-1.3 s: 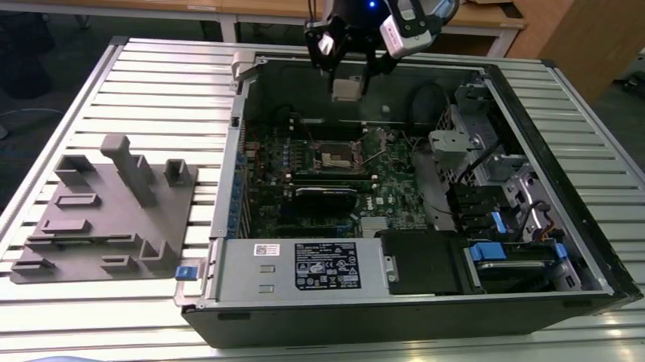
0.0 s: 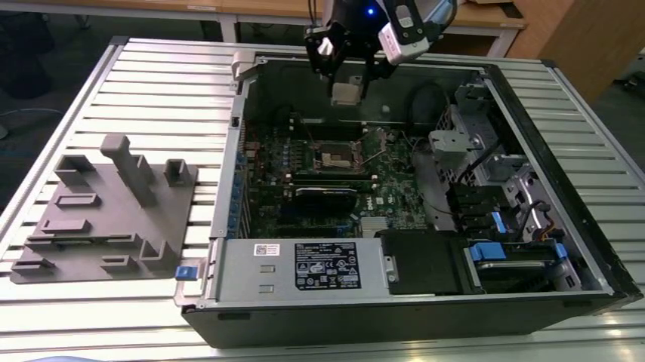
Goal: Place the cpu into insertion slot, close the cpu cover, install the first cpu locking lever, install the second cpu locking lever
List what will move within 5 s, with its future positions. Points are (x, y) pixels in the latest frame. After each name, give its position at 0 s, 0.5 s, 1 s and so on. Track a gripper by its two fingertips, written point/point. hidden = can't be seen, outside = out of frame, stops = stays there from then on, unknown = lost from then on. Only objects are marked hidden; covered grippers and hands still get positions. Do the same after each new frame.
square silver CPU: (346, 94) (346, 96) (346, 99) (346, 103) (346, 104) (346, 106) (346, 108) (346, 109) (346, 112) stops
gripper: (360, 94)/(332, 92) (360, 97)/(332, 95) (360, 100)/(331, 98) (360, 102)/(332, 101) (360, 105)/(332, 104) (360, 106)/(332, 106) (360, 108)/(332, 108) (360, 108)/(332, 108) (360, 111)/(332, 111) stops

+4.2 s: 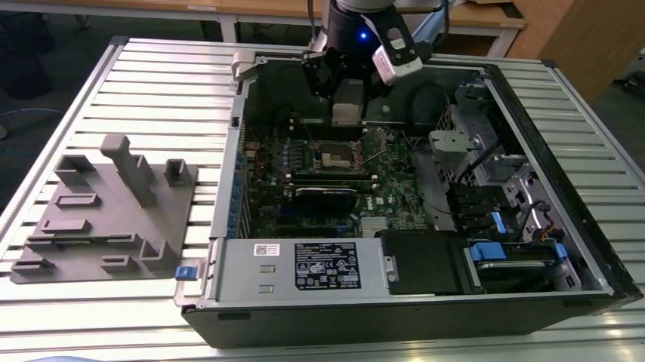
square silver CPU: (346, 115) (345, 115) (344, 117) (343, 122) (343, 122) (340, 122) (338, 122) stops
gripper: (361, 113)/(332, 113) (361, 114)/(332, 113) (359, 116)/(330, 116) (357, 120)/(329, 120) (357, 121)/(329, 121) (354, 121)/(326, 120) (352, 122)/(325, 121) (352, 124)/(325, 121) stops

